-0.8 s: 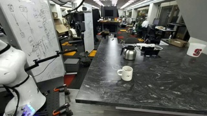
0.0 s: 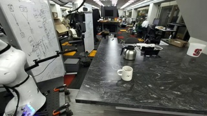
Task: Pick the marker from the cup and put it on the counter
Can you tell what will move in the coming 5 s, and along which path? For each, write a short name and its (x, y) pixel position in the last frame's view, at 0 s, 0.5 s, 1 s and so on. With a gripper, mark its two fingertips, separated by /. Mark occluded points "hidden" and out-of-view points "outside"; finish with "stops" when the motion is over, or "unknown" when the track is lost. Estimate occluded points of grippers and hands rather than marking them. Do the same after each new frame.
gripper: (84, 38)/(80, 37) (95, 47)/(90, 45) (112, 58)/(104, 55) (123, 64)/(114, 61) (128, 65)/(119, 63) (126, 67)/(122, 66) (127, 69)/(123, 67) (127, 69)/(123, 68) (127, 70)/(124, 69) stops

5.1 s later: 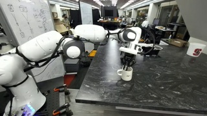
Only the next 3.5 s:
marker with red cap: (127, 73) (127, 61) (128, 51) (123, 48) (120, 51) (118, 57) (114, 70) (114, 70)
gripper: (127, 70)/(124, 69) (128, 60)/(126, 59) (128, 51)/(126, 50) (123, 46)/(121, 46) (121, 53)/(119, 52) (119, 58)/(117, 57) (120, 59)/(114, 57) (122, 55)/(114, 52)

